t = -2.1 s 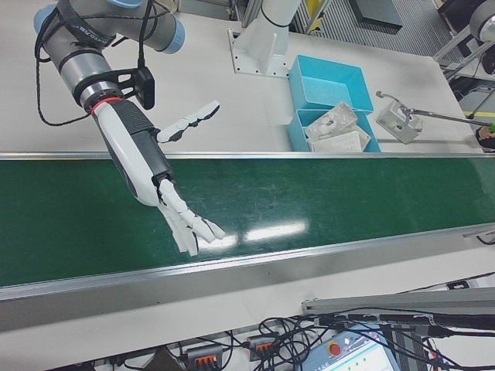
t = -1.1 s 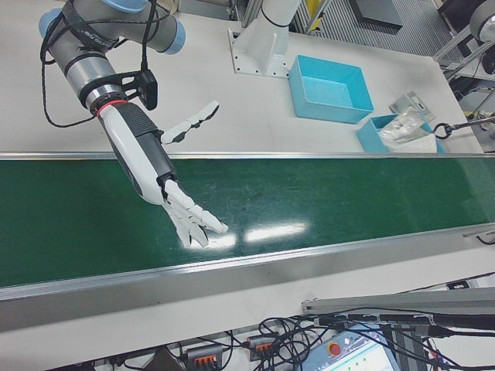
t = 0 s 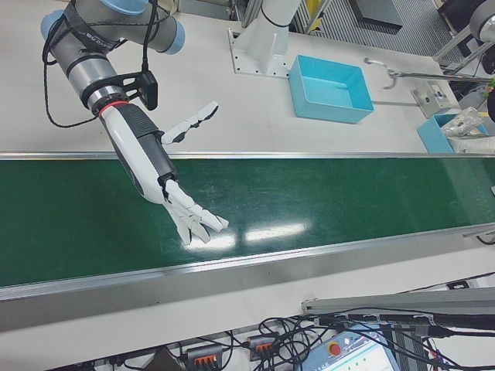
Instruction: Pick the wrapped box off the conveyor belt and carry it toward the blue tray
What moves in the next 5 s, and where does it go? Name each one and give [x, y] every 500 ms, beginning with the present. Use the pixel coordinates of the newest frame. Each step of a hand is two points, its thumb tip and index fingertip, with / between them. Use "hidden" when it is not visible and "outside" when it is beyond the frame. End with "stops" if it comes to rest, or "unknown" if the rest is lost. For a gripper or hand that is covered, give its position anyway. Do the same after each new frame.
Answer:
wrapped white box: [493, 191] [493, 192] [493, 193] [492, 193] [489, 193] [486, 192] [482, 191] [476, 191] [469, 191] [462, 192] [455, 192]
blue plastic tray: [330, 89] [333, 107] [337, 124] [340, 140] stops
blue plastic tray: [459, 138] [459, 138] [459, 138] [460, 138] [469, 132] [475, 130] [473, 120] [455, 97] [429, 86] [415, 90] [401, 94]
reacher tool with green handle: [437, 77] [428, 72] [418, 68] [409, 64] [401, 67] [396, 69] stops
small carton in crinkled plastic: [463, 124] [463, 124] [463, 124] [464, 124] [478, 127] [485, 128] hidden [482, 136] [490, 144] hidden hidden
flat white package: [473, 147] [473, 147] [473, 147] [474, 147] [479, 146] [474, 147] [465, 149] [459, 147] [447, 144] [431, 148] [416, 151]
human hand: outside outside outside [483, 69]/[476, 79] outside outside outside outside [458, 84]/[460, 90] [444, 115]/[441, 113] [431, 146]/[422, 136]

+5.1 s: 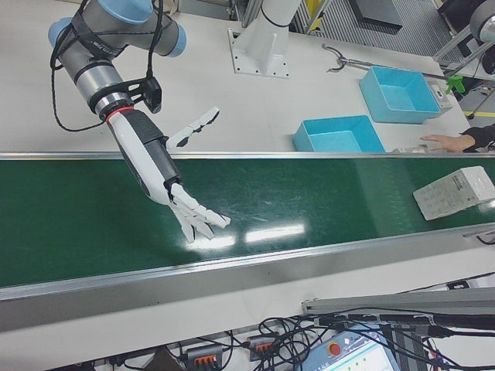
wrapped white box: [454, 192] [446, 193] [438, 193] [429, 194] [417, 195] [404, 196] [390, 196] [379, 196] [368, 196] [360, 196] [351, 195]
blue plastic tray: [400, 94] [400, 94] [400, 94] [400, 94] [400, 94] [400, 94] [400, 94] [391, 94] [384, 94] [378, 94] [373, 93]
reacher tool with green handle: [396, 69] [396, 69] [396, 69] [396, 69] [396, 69] [422, 69] [459, 70] [453, 74] [446, 78] [437, 82] [428, 87]
small carton in crinkled plastic: hidden hidden hidden [463, 145] [471, 148] stops
white five-fingered robot hand: [218, 110]/[230, 221] [243, 125]/[255, 228] [267, 141]/[280, 235] [292, 156]/[305, 241] [310, 149]/[326, 234] [319, 147]/[337, 230] [324, 149]/[343, 227] [331, 157]/[352, 229] [337, 165]/[360, 230] [338, 167]/[360, 234] [339, 170]/[361, 237]
human hand: [429, 149]/[420, 138] [446, 147]/[438, 137] [462, 144]/[455, 136] [478, 142]/[473, 135] [484, 117]/[482, 111] outside outside outside outside outside outside

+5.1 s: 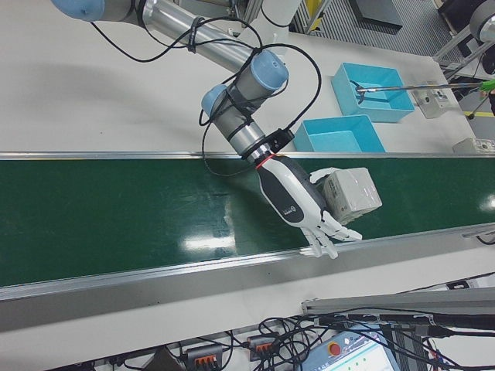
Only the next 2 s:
wrapped white box: [350, 195] [367, 162] [384, 130] [383, 110] [377, 98]
blue plastic tray: [372, 93] [355, 93] [339, 93] [326, 95] [318, 97]
reacher tool with green handle: [427, 87] [418, 92] [409, 96] [409, 85] [412, 73]
white five-fingered robot hand: [340, 170]/[361, 237] [356, 138]/[377, 201] [372, 105]/[393, 164] [375, 87]/[390, 139] [374, 78]/[384, 124]
human hand: outside outside [477, 92]/[472, 105] [483, 88]/[475, 100] [490, 83]/[479, 94]

